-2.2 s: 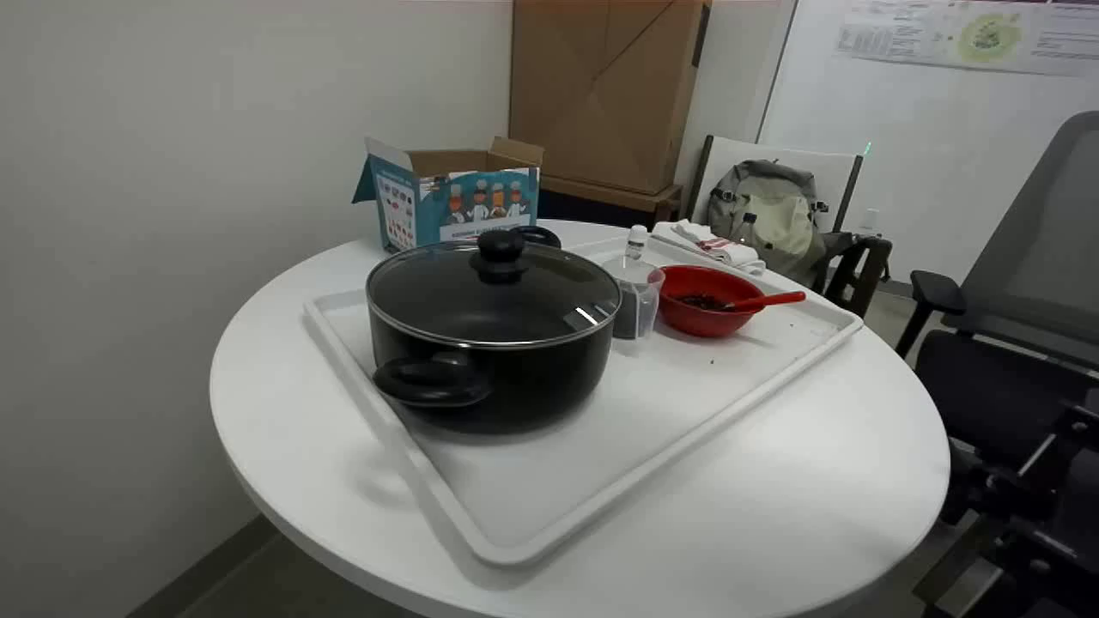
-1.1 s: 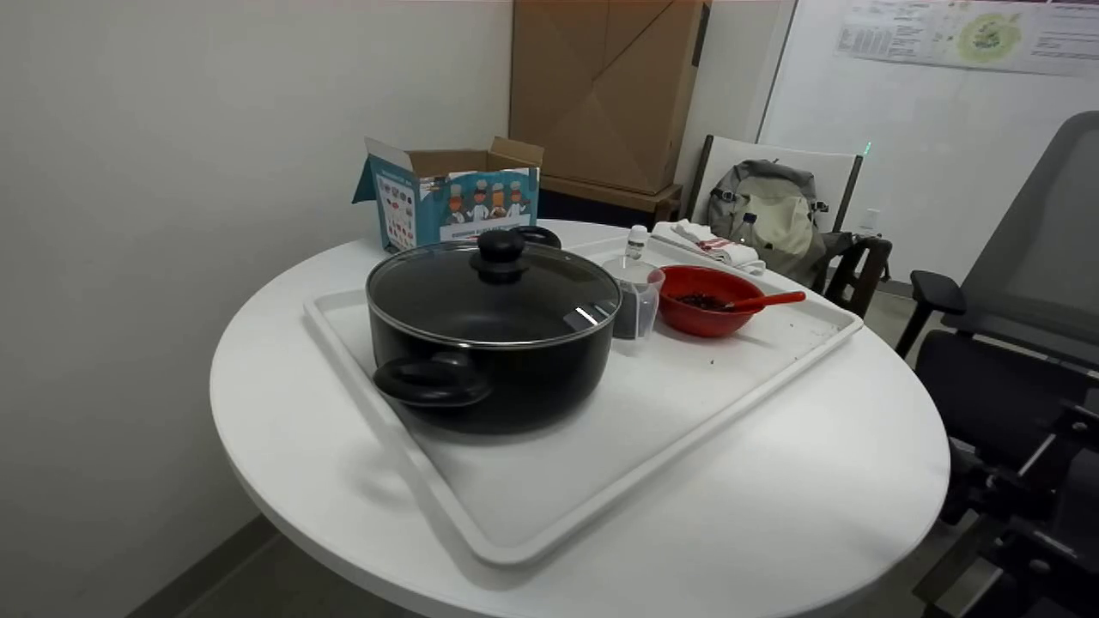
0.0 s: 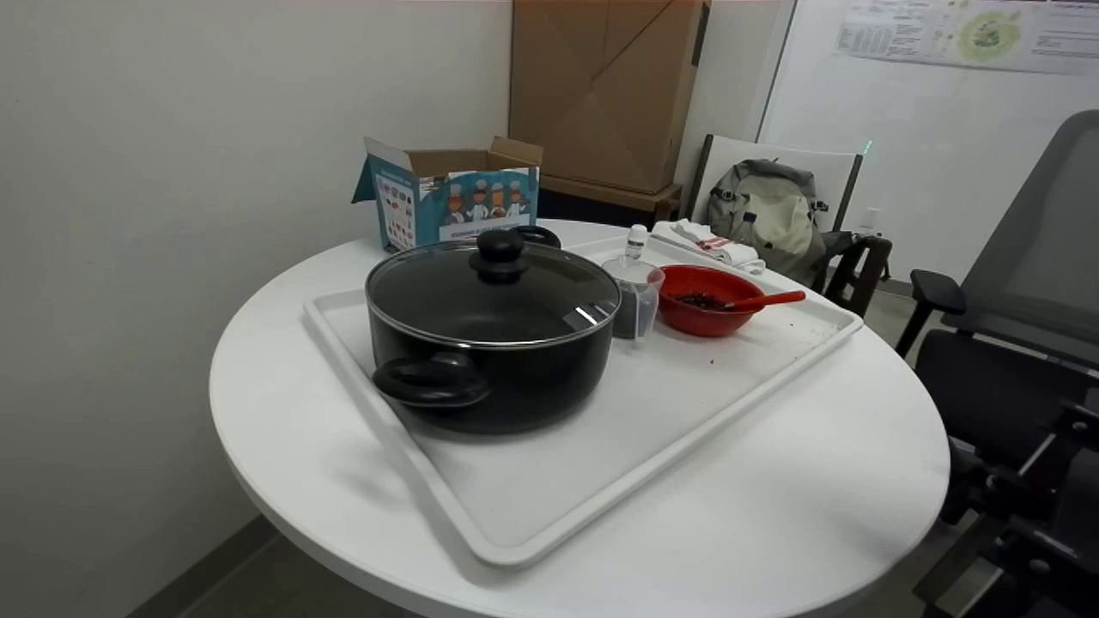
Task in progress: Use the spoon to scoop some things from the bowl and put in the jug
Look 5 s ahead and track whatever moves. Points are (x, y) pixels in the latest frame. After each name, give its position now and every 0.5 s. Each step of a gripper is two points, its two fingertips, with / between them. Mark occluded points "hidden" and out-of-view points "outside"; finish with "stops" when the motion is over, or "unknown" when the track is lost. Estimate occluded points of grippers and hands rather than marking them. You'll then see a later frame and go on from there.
gripper: outside outside outside outside (906, 33)/(870, 29) (865, 104)/(828, 108) (863, 159)/(826, 162) (850, 203)/(813, 210) (832, 238)/(798, 248) (815, 250)/(783, 261) (805, 270)/(777, 283)

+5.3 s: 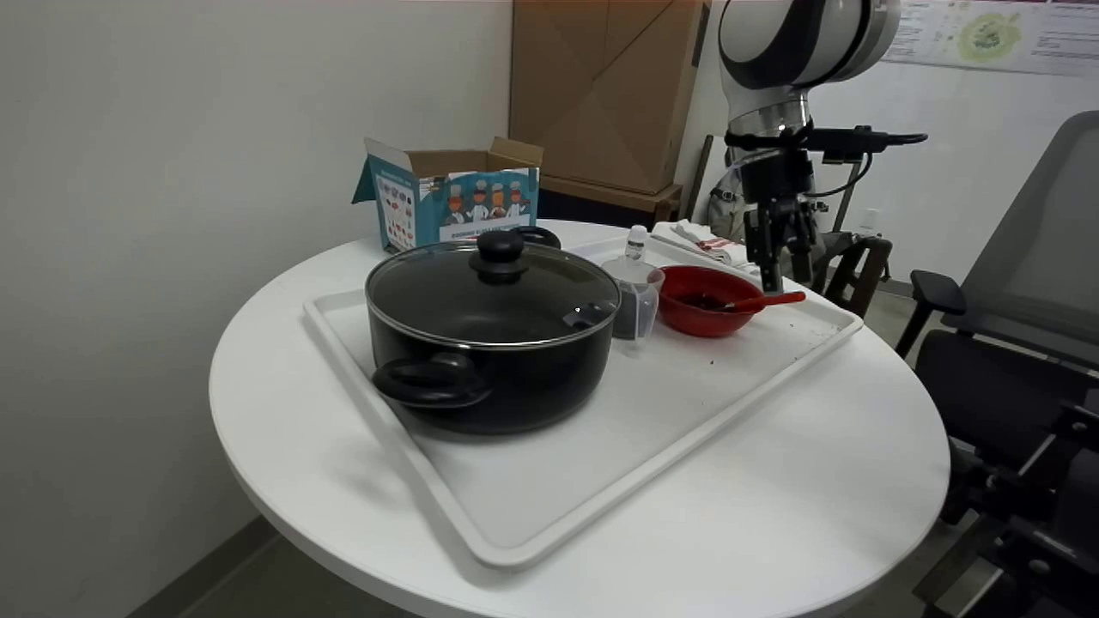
spoon with red handle: (749, 304) (749, 304) (749, 304) (748, 304) (744, 299) (756, 288) (764, 275) (753, 252) (750, 247) (753, 248) (761, 259)
gripper: (802, 282)/(775, 296) (810, 292)/(787, 305) (810, 300)/(801, 306) (808, 301)/(804, 305) (803, 295)/(800, 298) (834, 283)/(832, 285) (852, 257)/(848, 255) (833, 235)/(826, 230) (822, 234)/(812, 226) (820, 226)/(809, 216) (829, 237)/(816, 227)

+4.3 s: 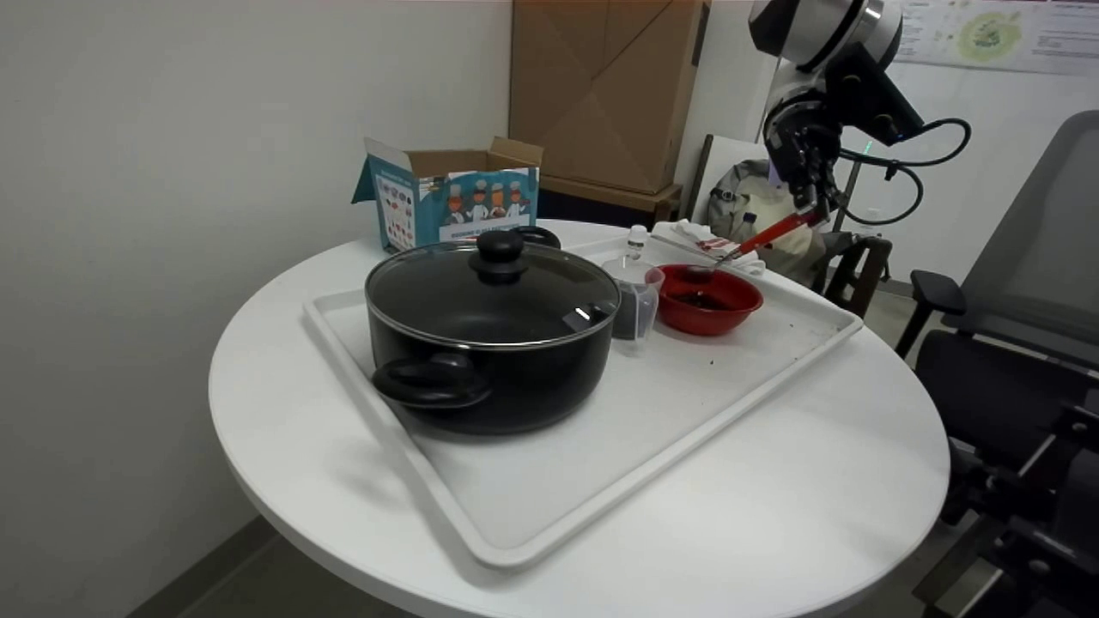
spoon with red handle: (752, 245) (755, 253) (773, 271) (780, 277) (788, 282) (793, 287) (766, 287) (750, 285) (737, 282) (724, 278) (718, 274)
red bowl: (708, 299) (708, 299) (708, 299) (715, 299) (723, 300) (730, 300) (724, 289) (719, 285) (713, 283) (705, 282) (697, 282)
gripper: (822, 228)/(811, 219) (824, 230)/(812, 221) (840, 245)/(827, 236) (841, 256)/(829, 247) (847, 257)/(835, 250) (866, 263)/(855, 261) (840, 273)/(833, 275) (815, 285)/(809, 289) (808, 280)/(803, 284) (795, 270)/(790, 273) (792, 268)/(787, 271)

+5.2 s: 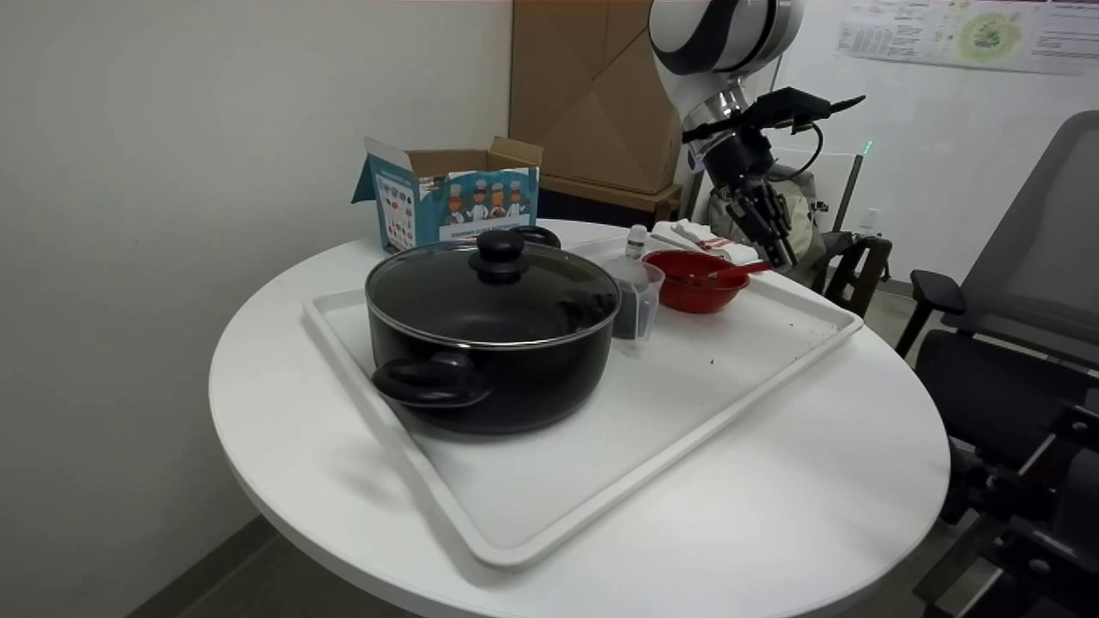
spoon with red handle: (718, 273) (715, 265) (725, 254) (720, 253) (701, 244) (689, 245) (691, 251) (701, 255) (702, 255) (692, 258) (692, 257)
gripper: (791, 268)/(786, 271) (789, 262)/(783, 262) (800, 256)/(793, 256) (795, 254)/(789, 254) (778, 247)/(773, 247) (769, 241)/(764, 241) (779, 250)/(775, 250) (790, 249)/(787, 250) (792, 245)/(789, 247) (783, 243)/(781, 245) (782, 238)/(781, 241)

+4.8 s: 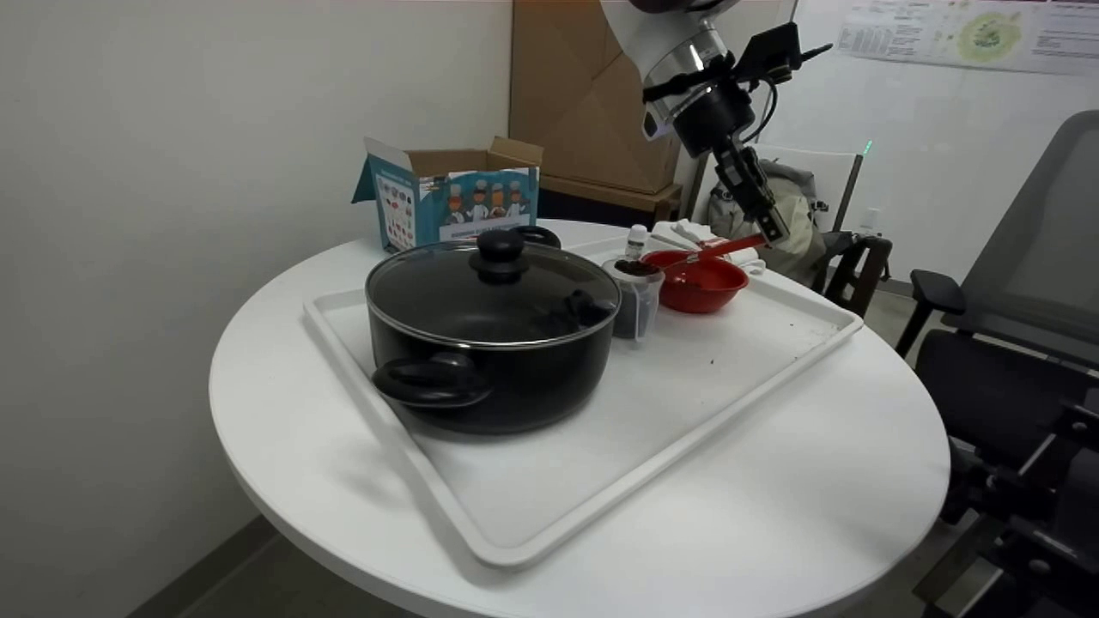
spoon with red handle: (690, 258) (693, 256) (696, 249) (698, 242) (704, 237) (703, 234) (701, 229) (699, 223) (697, 218) (694, 219) (691, 208)
gripper: (781, 240)/(780, 243) (781, 236)/(781, 240) (771, 234)/(771, 238) (772, 217)/(773, 222) (785, 197)/(787, 203) (780, 188)/(783, 194) (773, 180)/(778, 186) (765, 168)/(770, 175) (763, 156)/(769, 163) (754, 157)/(762, 164) (744, 140)/(752, 147)

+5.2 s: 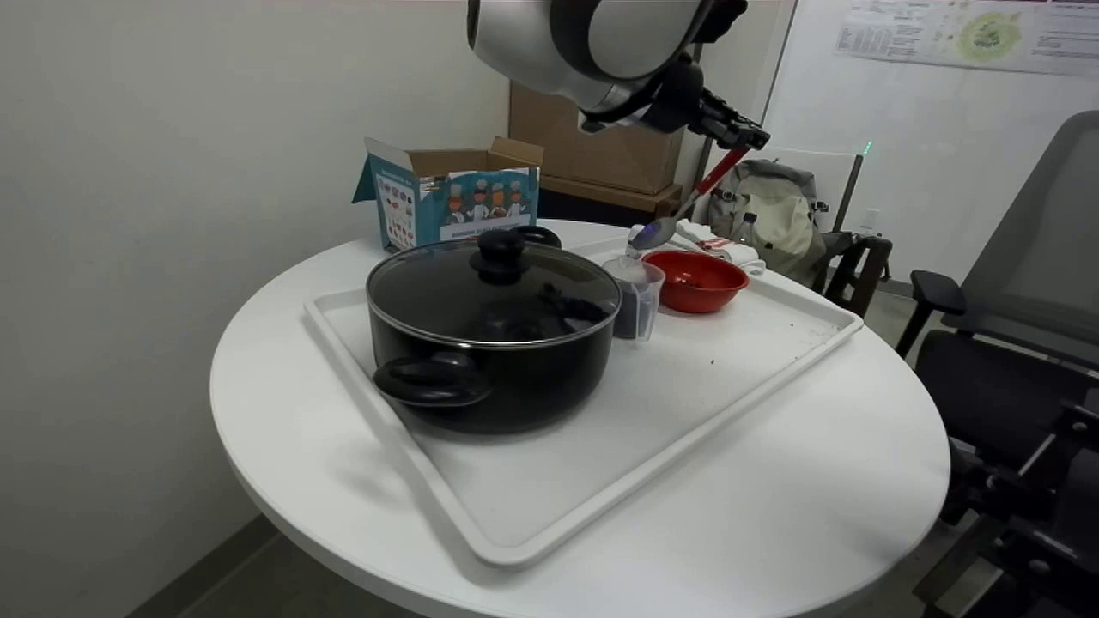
spoon with red handle: (690, 201) (732, 177) (768, 211) (753, 243) (742, 253) (730, 264) (726, 278) stops
gripper: (752, 133)/(760, 140) (806, 122)/(809, 128) (850, 176)/(851, 181) (833, 210)/(830, 215) (810, 222)/(806, 225) (793, 243)/(787, 246) (797, 259)/(792, 262) (800, 266)/(792, 270) (788, 257)/(766, 269) (738, 190)/(706, 206) (734, 133)/(691, 142)

